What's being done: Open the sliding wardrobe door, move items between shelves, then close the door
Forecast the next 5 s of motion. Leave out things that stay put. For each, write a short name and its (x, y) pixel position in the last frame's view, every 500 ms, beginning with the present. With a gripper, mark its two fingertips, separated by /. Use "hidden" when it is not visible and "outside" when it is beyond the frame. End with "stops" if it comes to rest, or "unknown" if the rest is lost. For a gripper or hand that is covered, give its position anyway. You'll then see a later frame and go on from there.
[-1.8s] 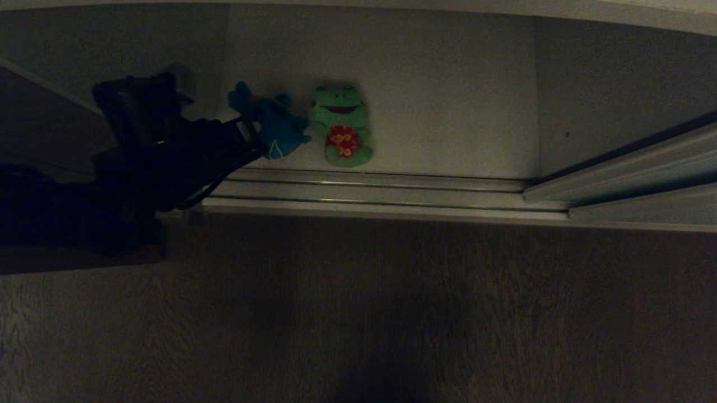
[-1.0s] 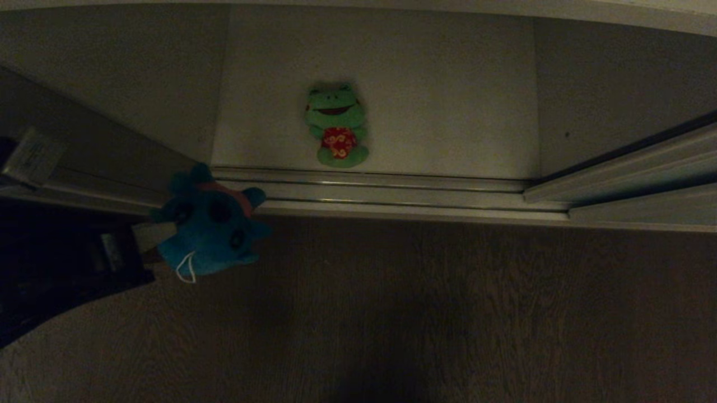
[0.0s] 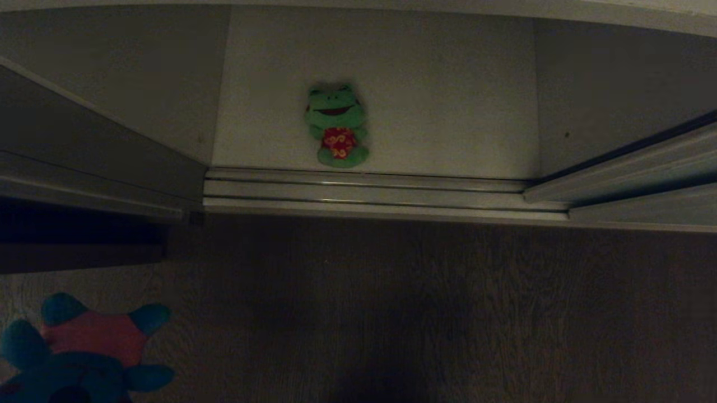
blue koala plush toy: (81, 367) (97, 369) (121, 386) (121, 387) (121, 387) (121, 387) (124, 389) (179, 392) (274, 395) (314, 395) (312, 395)

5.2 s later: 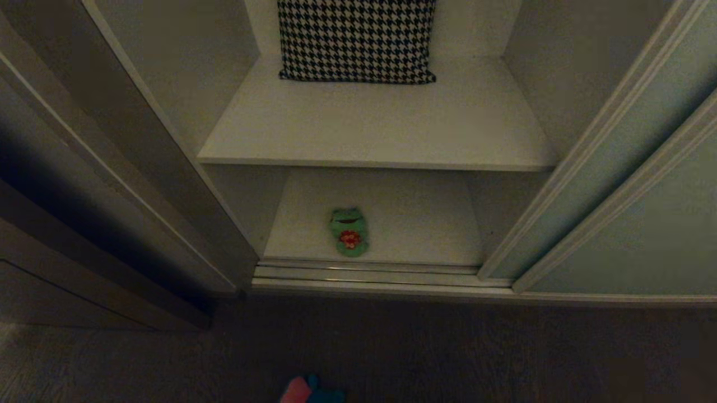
blue koala plush toy: (311, 395) (310, 390) (309, 379) (307, 370) (305, 361) (303, 352) stops
robot's left gripper: outside outside outside outside outside outside outside outside (133, 368)/(134, 368) (211, 335)/(211, 336) (249, 319)/(249, 319)

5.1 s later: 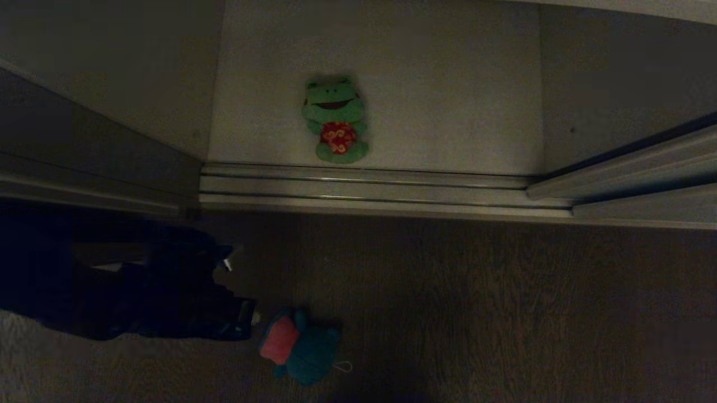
robot's left gripper: (252, 317)/(252, 317) (271, 320)/(272, 320) (275, 322)/(285, 324) (273, 311)/(302, 317) (278, 301)/(312, 309) (281, 301)/(315, 308) (271, 302)/(309, 311) (259, 321)/(299, 335) (263, 336)/(302, 351) (265, 335)/(304, 349) (274, 333)/(299, 341)

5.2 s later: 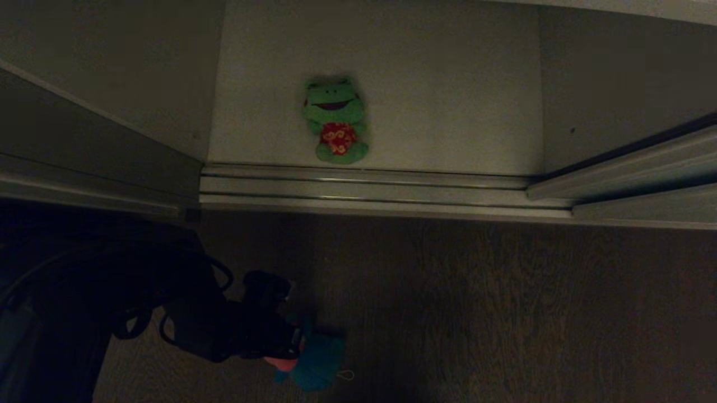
blue koala plush toy: (306, 355) (303, 348) (296, 326) (273, 316) (225, 318) (150, 323) (92, 353) (96, 390) (124, 400) (134, 401) (134, 401)
robot's left gripper: (278, 334)/(295, 339) (284, 329)/(288, 331) (272, 306)/(276, 307) (244, 293)/(250, 294) (191, 295)/(198, 296) (99, 298)/(108, 298) (4, 340)/(14, 341) outside outside outside outside

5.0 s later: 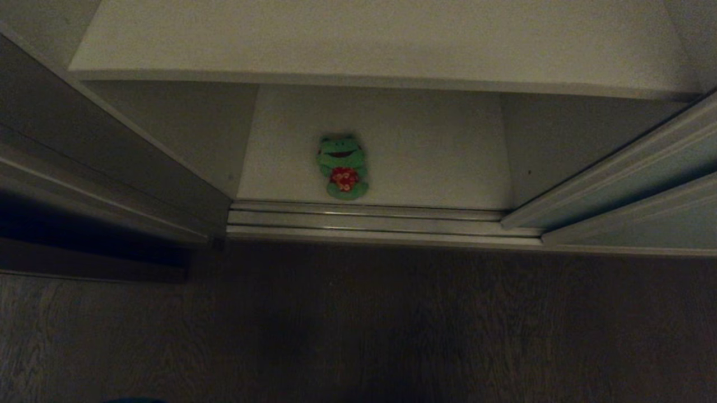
blue koala plush toy: (134, 401) (134, 401) (134, 401) (134, 401) (134, 401) (134, 401) (68, 367) (52, 196) (180, 74) (258, 72) (275, 86)
robot's left gripper: outside outside outside outside outside outside outside outside (127, 25)/(135, 25) (231, 60)/(237, 60) (246, 80)/(251, 79)

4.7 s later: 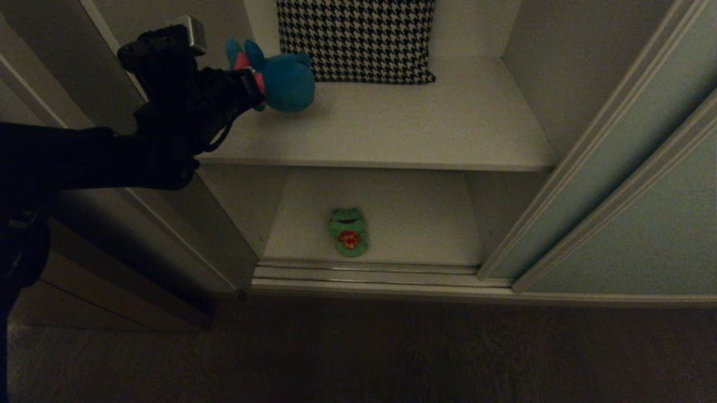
blue koala plush toy: (272, 78) (276, 90) (280, 93) (280, 93) (285, 122) (282, 121) (280, 118) (280, 118) (280, 118) (277, 112) (274, 107)
robot's left gripper: (239, 70)/(244, 69) (249, 86)/(254, 85) (239, 92)/(262, 87) (224, 78)/(262, 69) (212, 70)/(259, 60) (215, 71)/(263, 58) (233, 83)/(266, 76) (277, 126)/(278, 126) (284, 135)/(285, 135) (277, 130)/(278, 130) (267, 105)/(267, 104)

